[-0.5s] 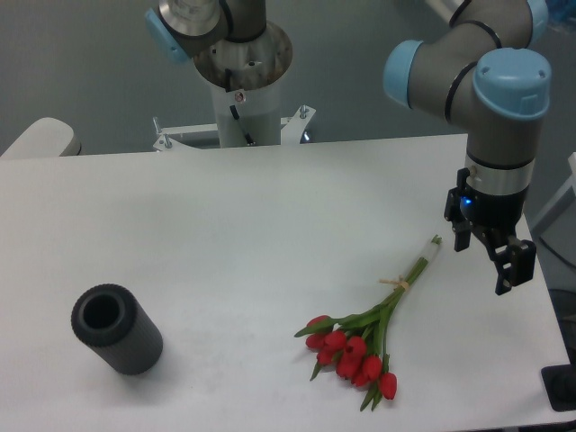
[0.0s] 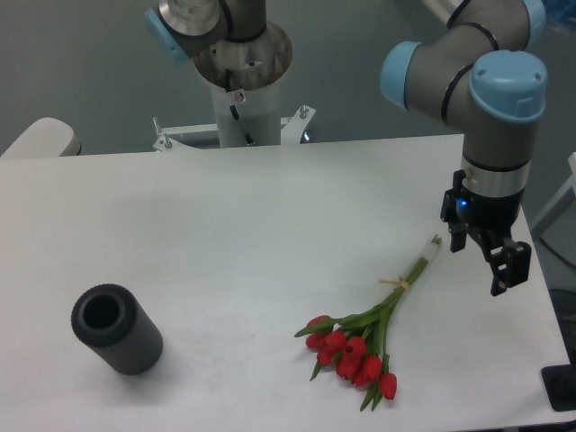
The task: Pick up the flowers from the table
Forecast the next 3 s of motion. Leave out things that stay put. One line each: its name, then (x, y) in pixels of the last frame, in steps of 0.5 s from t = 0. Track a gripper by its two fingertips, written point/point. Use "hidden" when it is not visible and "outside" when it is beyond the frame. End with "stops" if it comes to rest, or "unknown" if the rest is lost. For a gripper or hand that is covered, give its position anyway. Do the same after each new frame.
gripper: (499, 290)/(460, 250) (474, 292)/(435, 254) (455, 291)/(404, 269) (418, 307)/(372, 286) (403, 322)/(360, 298) (396, 321)/(355, 295) (384, 319)/(370, 311)

